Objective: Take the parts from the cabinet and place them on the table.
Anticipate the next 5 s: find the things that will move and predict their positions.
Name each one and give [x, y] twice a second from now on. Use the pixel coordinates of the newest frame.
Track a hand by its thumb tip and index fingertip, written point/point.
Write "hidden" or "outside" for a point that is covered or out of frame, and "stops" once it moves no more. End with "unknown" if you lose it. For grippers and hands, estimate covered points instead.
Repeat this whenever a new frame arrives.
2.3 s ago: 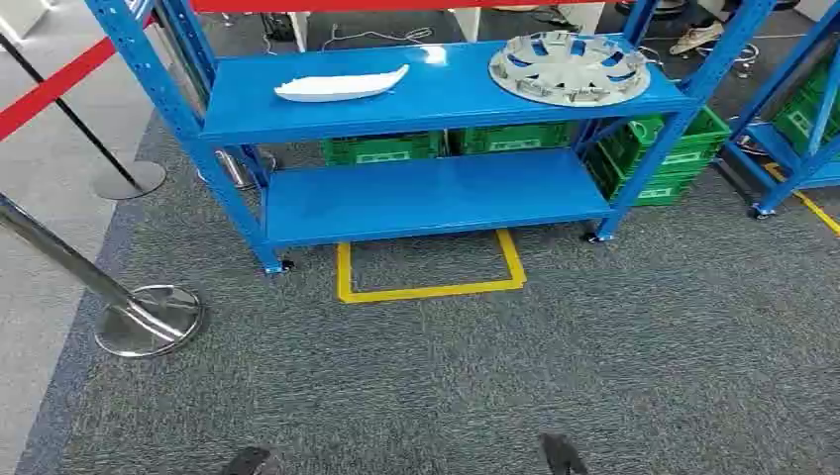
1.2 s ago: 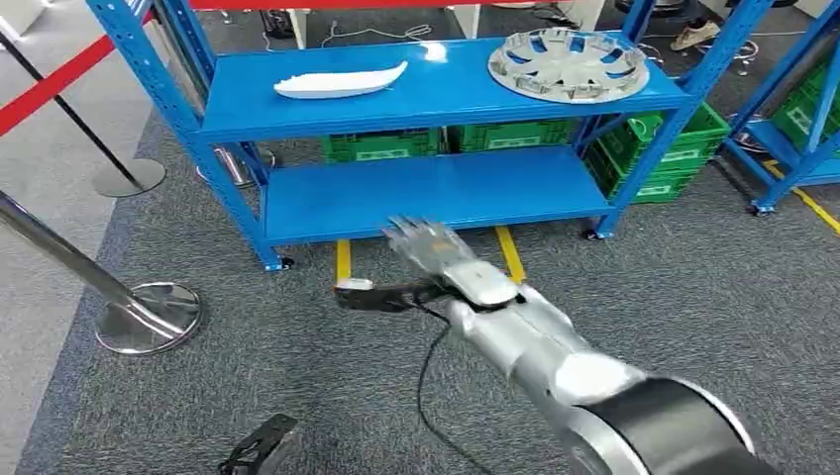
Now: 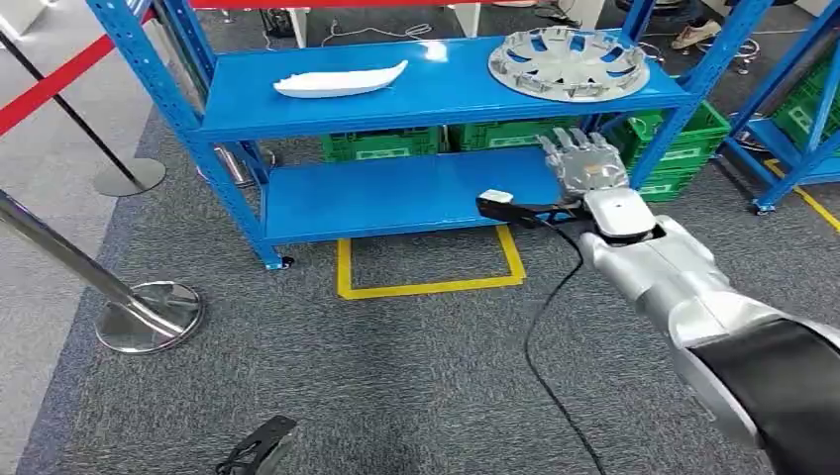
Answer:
gray plastic hubcap: [568, 64] [568, 64] [568, 64] [569, 64] [569, 64] [570, 64] [577, 66] [587, 67] [596, 71] [614, 84] [622, 95]
right robot hand: [547, 164]/[538, 135] [559, 188]/[553, 165] [550, 188]/[543, 165] [534, 182]/[526, 159] [519, 177]/[509, 153] [514, 177]/[504, 153] [510, 180]/[500, 155] [508, 182]/[498, 157] stops

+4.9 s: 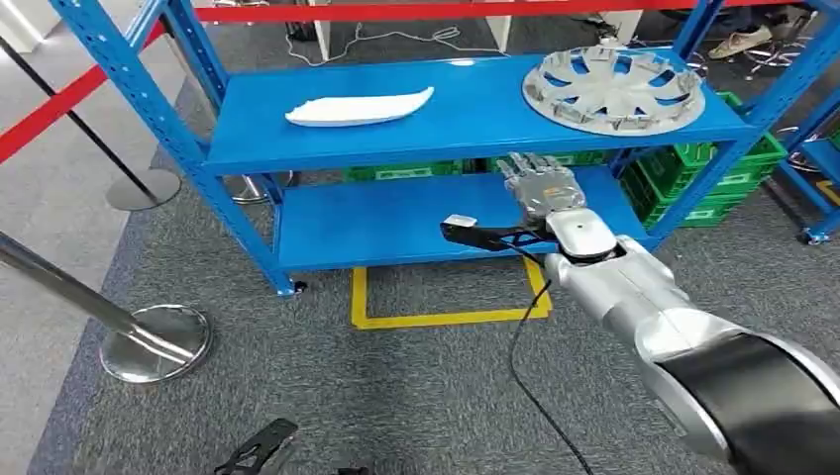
gray plastic hubcap: [613, 91] [656, 114] [655, 122] [666, 135] [677, 148] [689, 165] [687, 181] [702, 199] [701, 206] stops
right robot hand: [508, 185]/[497, 160] [501, 188]/[491, 164] [507, 188]/[496, 163] [509, 188]/[498, 164] [511, 189]/[500, 165] [507, 194]/[496, 170] [508, 196]/[497, 172] [505, 195]/[493, 170] [525, 196]/[516, 174] [562, 202]/[556, 181] [596, 210]/[600, 191]

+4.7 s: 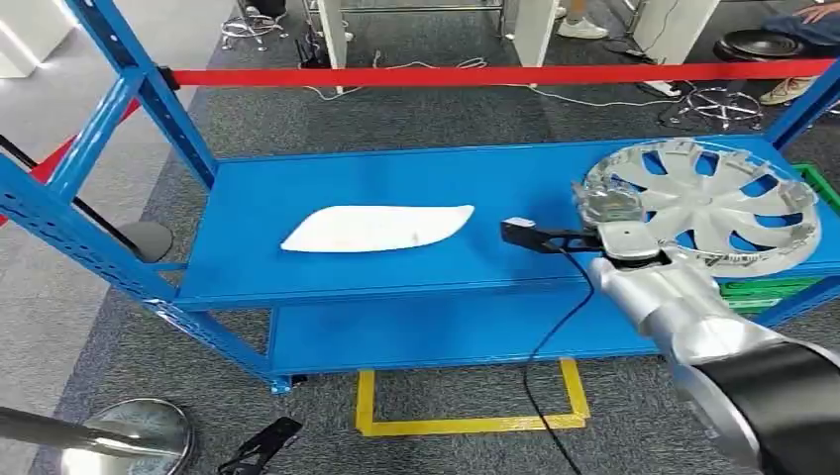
gray plastic hubcap: [701, 207] [702, 207] [710, 212] [718, 217] [658, 123] [598, 29] [594, 25] [589, 21] [593, 62] [598, 62] [604, 61]
right robot hand: [579, 205]/[574, 185] [608, 214]/[617, 194] [621, 228]/[630, 213] [635, 243]/[643, 232] [587, 182]/[587, 167] [538, 121]/[532, 101] [529, 127]/[524, 105] [520, 134]/[516, 109] [522, 173]/[520, 151] [522, 180]/[522, 159] [524, 178]/[527, 157]

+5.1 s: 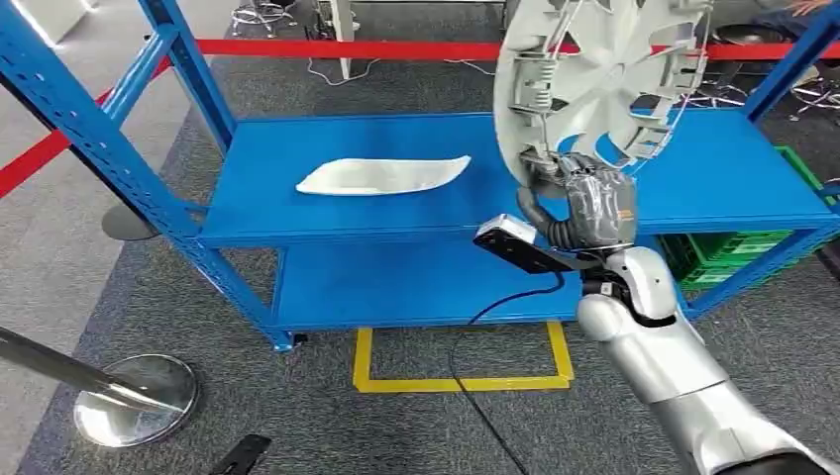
gray plastic hubcap: [605, 62] [605, 63] [605, 64] [605, 65] [612, 62] [618, 61] [613, 59] [619, 56] [631, 55] [646, 53] [656, 50]
right robot hand: [525, 177]/[528, 156] [525, 176]/[529, 155] [525, 175]/[529, 154] [525, 174]/[530, 153] [528, 172]/[535, 151] [533, 171]/[540, 150] [532, 171]/[539, 150] [538, 169]/[545, 147] [547, 170]/[554, 148] [555, 165]/[565, 143] [560, 163]/[573, 140]

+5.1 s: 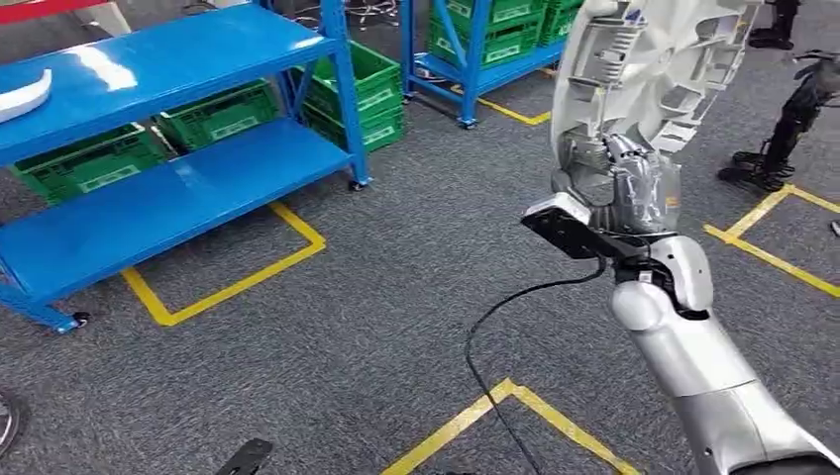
gray plastic hubcap: [658, 50] [658, 51] [655, 53] [653, 55] [626, 55] [592, 55] [580, 53] [573, 50] [565, 48] [557, 49] [554, 47]
right robot hand: [560, 163]/[575, 139] [562, 161]/[575, 138] [559, 163]/[572, 140] [557, 165]/[569, 143] [535, 166]/[547, 143] [508, 167]/[521, 143] [499, 164]/[512, 140] [494, 160]/[507, 137] [489, 157]/[501, 134] [484, 157]/[494, 134] [481, 156]/[491, 132]

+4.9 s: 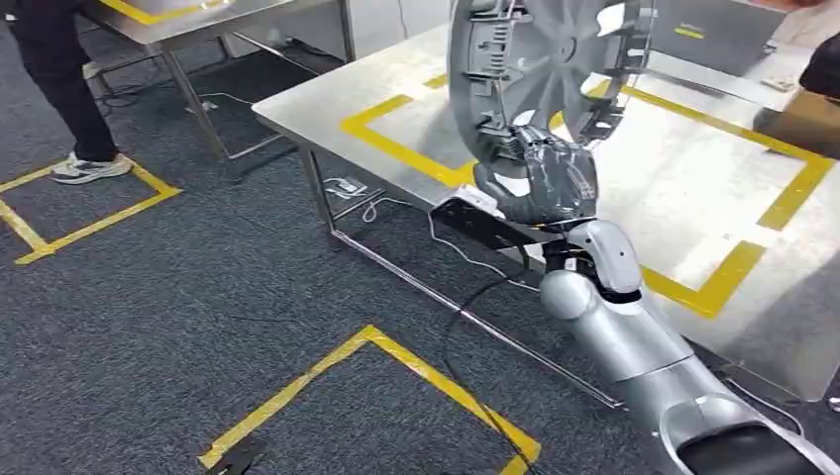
gray plastic hubcap: [554, 47] [556, 47] [558, 43] [567, 17] [524, 23] [429, 48] [375, 57] [366, 63] [365, 66] [402, 64] [470, 73]
right robot hand: [480, 156]/[491, 133] [482, 154]/[491, 131] [482, 155]/[489, 131] [502, 129]/[494, 103] [486, 131]/[466, 106] [421, 156]/[396, 133] [378, 166]/[350, 147] [370, 171]/[343, 154] [369, 174]/[341, 157] [397, 170]/[371, 153] [451, 169]/[428, 152]

